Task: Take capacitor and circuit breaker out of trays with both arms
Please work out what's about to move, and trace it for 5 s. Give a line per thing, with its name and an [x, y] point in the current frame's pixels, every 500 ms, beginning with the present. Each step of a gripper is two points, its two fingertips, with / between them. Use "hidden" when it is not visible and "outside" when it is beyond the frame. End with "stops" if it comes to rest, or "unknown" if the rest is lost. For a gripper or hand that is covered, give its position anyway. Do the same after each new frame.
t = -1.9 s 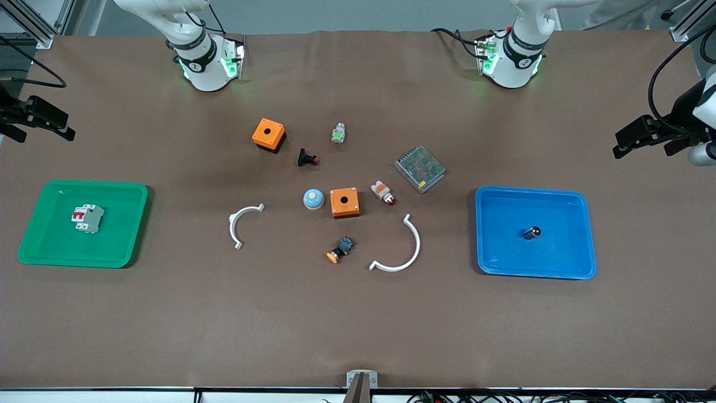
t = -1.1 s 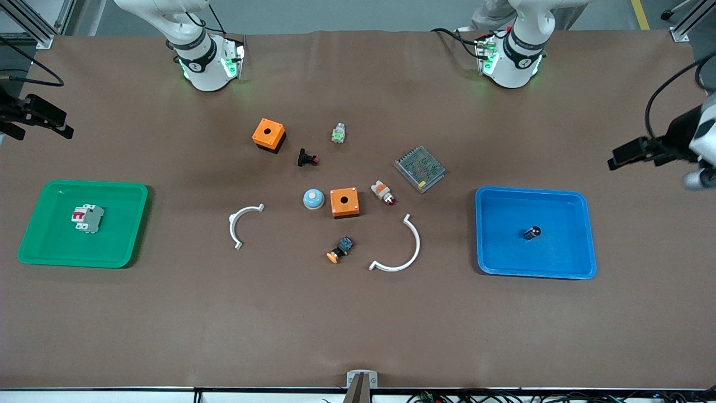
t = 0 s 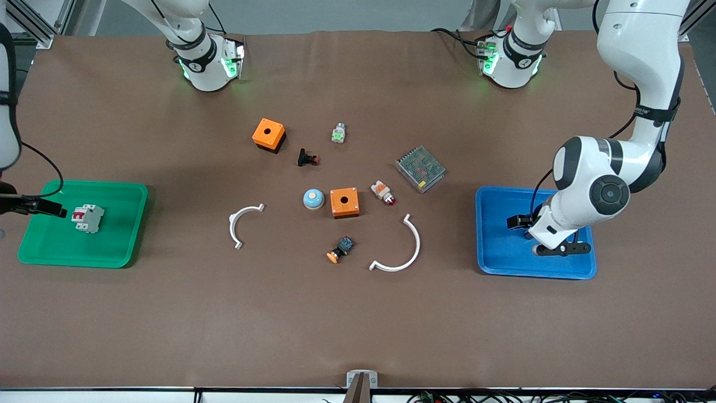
white and red circuit breaker: [87, 218] [87, 218] [87, 218] [87, 218] [94, 219] [148, 223] [201, 227] [229, 231] [256, 235] [274, 237] [274, 237]
small black capacitor: [533, 233] [533, 233] [533, 233] [533, 233] [530, 232] [512, 222] [494, 212] [457, 223] [420, 235] [395, 243] hidden
robot's left gripper: [513, 227]/[544, 225] [516, 230]/[547, 229] [523, 233]/[553, 232] [522, 234]/[545, 233] [527, 234]/[538, 233] [528, 230]/[540, 229] [499, 216]/[512, 214] [435, 223]/[447, 220] [405, 236]/[415, 231] [395, 238]/[405, 233] [392, 238]/[404, 231]
robot's right gripper: [29, 211]/[63, 214] [53, 219]/[84, 220] [62, 218]/[91, 216] [74, 220]/[94, 218] [78, 221]/[90, 220] [98, 223]/[112, 222] [193, 229]/[206, 229] [259, 234]/[272, 235] [267, 238]/[280, 239] [264, 238]/[281, 239] [231, 235]/[264, 237]

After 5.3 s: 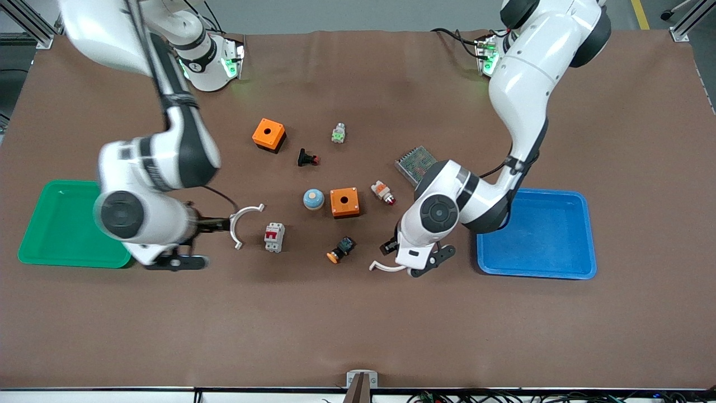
robot's left gripper: [388, 247]/[410, 234] [442, 226]/[476, 216] [528, 188]/[566, 183] [590, 158]/[633, 153] [604, 149]/[648, 146] [601, 157]/[644, 155] [603, 165]/[646, 162] [602, 165]/[645, 163] [601, 165]/[645, 163] [604, 165]/[647, 163] [608, 167]/[653, 164]
robot's right gripper: [189, 227]/[225, 227] [115, 201]/[154, 202] [67, 182]/[106, 183] [57, 182]/[96, 182] [31, 174]/[74, 173] [23, 158]/[67, 158] [18, 143]/[64, 142] [21, 138]/[66, 136] [28, 132]/[74, 129] stops

